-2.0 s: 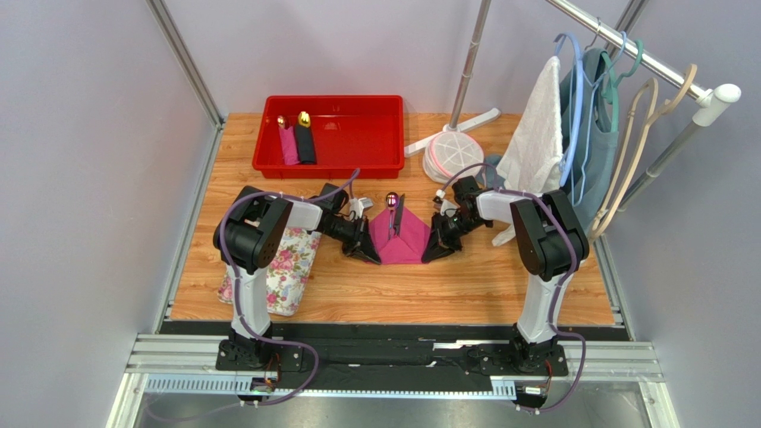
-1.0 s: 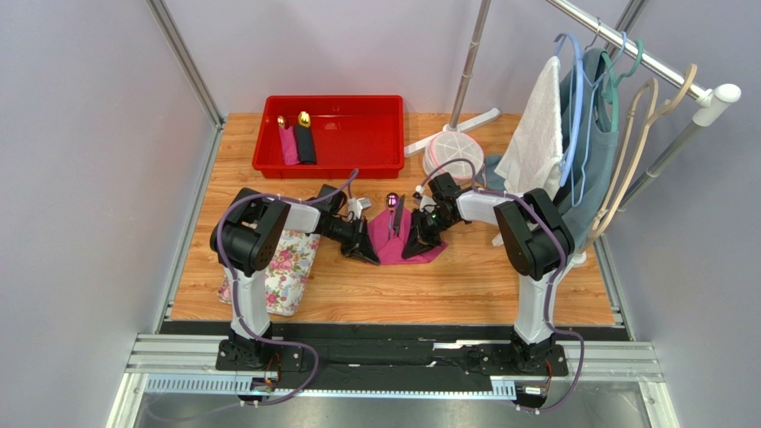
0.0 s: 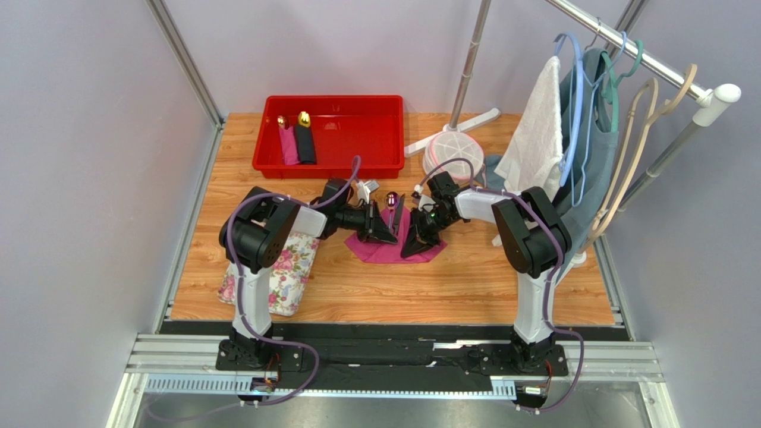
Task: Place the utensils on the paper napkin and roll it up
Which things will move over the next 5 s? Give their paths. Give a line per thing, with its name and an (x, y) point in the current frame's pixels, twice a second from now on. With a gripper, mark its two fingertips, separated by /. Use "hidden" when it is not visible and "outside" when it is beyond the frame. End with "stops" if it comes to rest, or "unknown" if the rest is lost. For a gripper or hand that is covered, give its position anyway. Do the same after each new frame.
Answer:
robot's left gripper: (397, 241)/(397, 241) (398, 241)/(398, 241) (398, 241)/(398, 241) (398, 241)/(398, 241) (398, 241)/(398, 241) (397, 241)/(397, 241) (397, 241)/(397, 241) (396, 240)/(396, 240) (387, 236)/(387, 236) (382, 249)/(382, 249) (382, 249)/(382, 249)
robot's right gripper: (402, 255)/(403, 255) (402, 254)/(404, 255) (422, 236)/(441, 241) (423, 241)/(443, 246) (413, 239)/(423, 244) (422, 242)/(426, 244) (402, 239)/(402, 239) (399, 248)/(399, 248) (401, 248)/(401, 248) (400, 249)/(400, 249) (393, 246)/(393, 246)

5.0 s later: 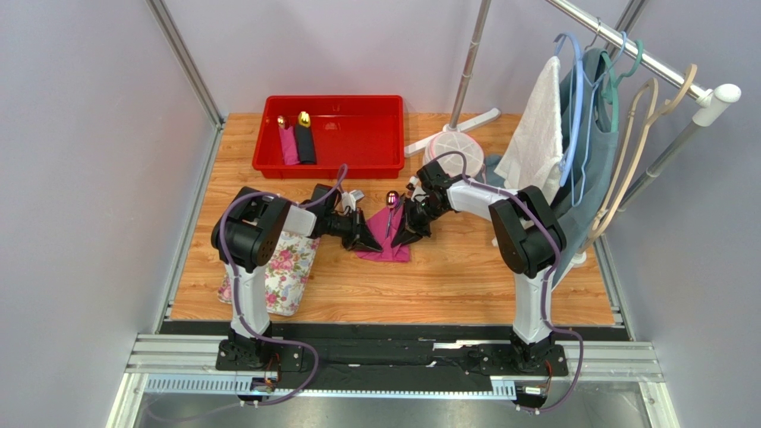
robot's left gripper: (382, 249)/(382, 249) (382, 250)/(382, 250) (382, 250)/(382, 250) (378, 245)/(378, 245) (368, 252)/(368, 252) (369, 252)/(369, 252) (366, 249)/(366, 249) (350, 227)/(352, 226) (356, 232)/(356, 232) (365, 233)/(365, 233) (368, 245)/(368, 245)
robot's right gripper: (392, 246)/(392, 246) (382, 242)/(382, 242) (379, 245)/(379, 245) (381, 248)/(381, 248) (380, 248)/(380, 248) (377, 247)/(377, 247) (371, 243)/(380, 250) (361, 234)/(380, 249) (362, 236)/(378, 249) (367, 242)/(376, 248) (368, 242)/(376, 248)

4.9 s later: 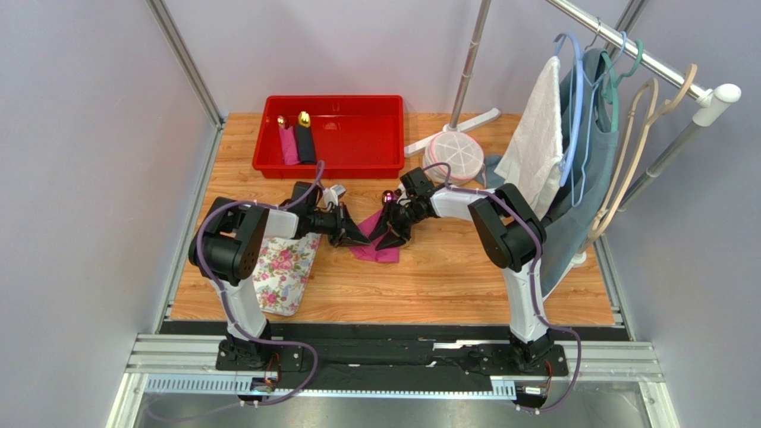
robot's left gripper: (369, 242)/(369, 242) (364, 248)/(364, 248) (364, 248)/(364, 248) (364, 247)/(364, 247) (377, 238)/(379, 237) (380, 253)/(380, 253) (379, 252)/(379, 252) (378, 252)/(378, 252) (386, 251)/(386, 251) (382, 257)/(382, 257) (380, 257)/(380, 257)
robot's right gripper: (368, 242)/(376, 248) (371, 240)/(377, 245) (380, 225)/(380, 225) (381, 231)/(381, 231) (380, 233)/(380, 233) (381, 236)/(382, 236) (384, 234)/(384, 234) (382, 249)/(382, 249) (382, 249)/(382, 249) (381, 247)/(384, 248) (384, 230)/(386, 230)

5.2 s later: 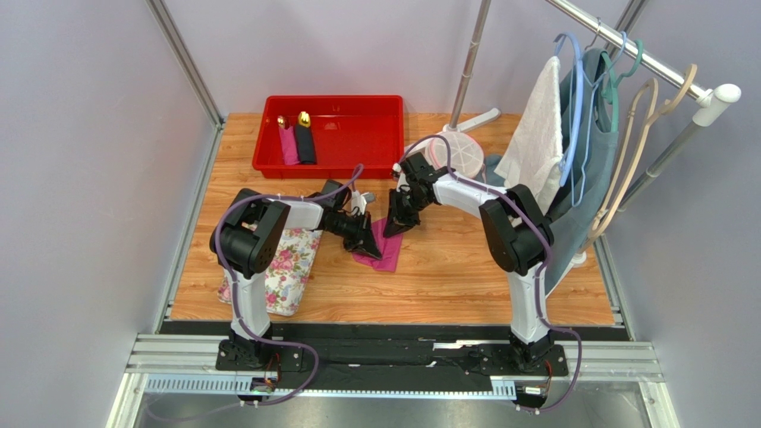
robot's left gripper: (380, 257)/(380, 257) (376, 254)/(378, 253) (383, 256)/(383, 256) (382, 261)/(382, 261) (381, 261)/(381, 261) (381, 261)/(381, 261) (381, 261)/(381, 261) (381, 261)/(381, 261) (375, 259)/(376, 258) (338, 244)/(353, 238) (352, 253)/(364, 249)
robot's right gripper: (385, 235)/(386, 235) (384, 239)/(384, 239) (383, 240)/(383, 240) (382, 236)/(383, 236) (381, 239)/(382, 240) (383, 231)/(384, 231) (386, 227)/(387, 227) (384, 225)/(385, 225) (384, 240)/(384, 240) (380, 249)/(380, 249) (380, 251)/(380, 251)

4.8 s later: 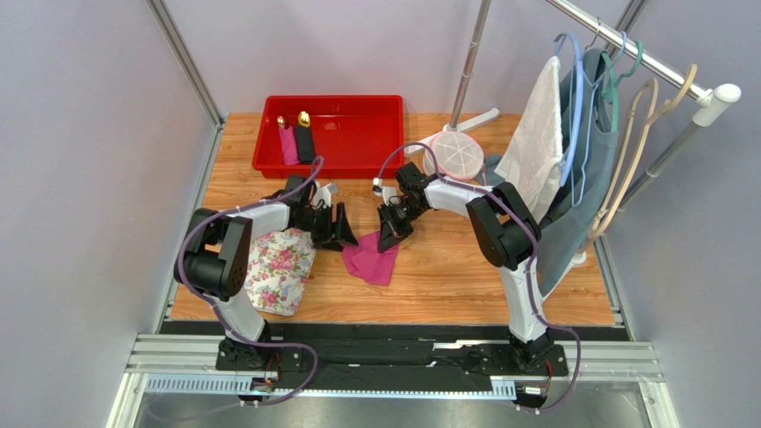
pink paper napkin: (371, 257) (372, 258) (372, 258) (373, 258) (378, 260) (379, 260) (380, 259) (380, 259) (383, 259) (387, 259) (391, 260)
robot's left gripper: (343, 250)/(358, 245) (363, 247)/(375, 243) (360, 248)/(368, 244) (357, 248)/(357, 248) (373, 258)/(373, 258) (372, 263)/(372, 263) (373, 263)/(373, 263) (373, 263)/(373, 263) (382, 259)/(382, 259) (399, 255)/(399, 255) (403, 262)/(403, 262)
robot's right gripper: (380, 251)/(380, 251) (381, 252)/(381, 252) (381, 253)/(381, 253) (381, 252)/(381, 252) (381, 252)/(381, 252) (383, 249)/(384, 249) (397, 244)/(397, 244) stops

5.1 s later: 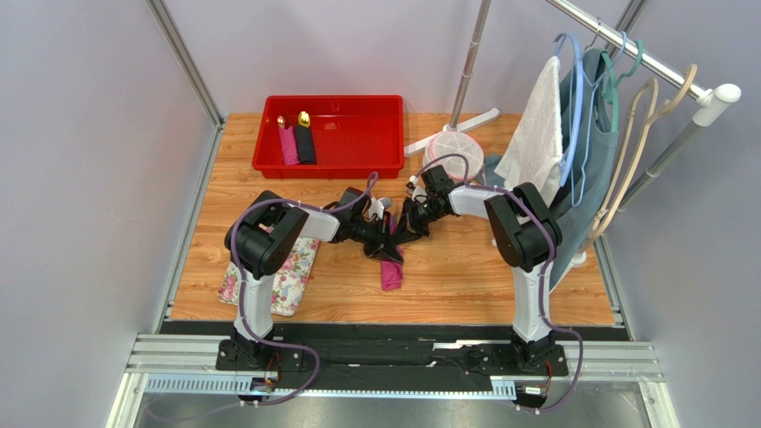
robot's left gripper: (403, 262)/(403, 262) (402, 262)/(411, 258) (402, 262)/(411, 259) (401, 262)/(410, 259) (400, 257)/(407, 256) (397, 277)/(397, 277) stops
robot's right gripper: (391, 243)/(391, 243) (402, 240)/(407, 242) (397, 234)/(400, 236) (405, 259)/(407, 259) (409, 262)/(411, 262) (409, 262)/(411, 262) (399, 246)/(402, 247) (393, 252)/(395, 253) (396, 237)/(407, 239) (392, 240)/(404, 242) (392, 243)/(396, 243)

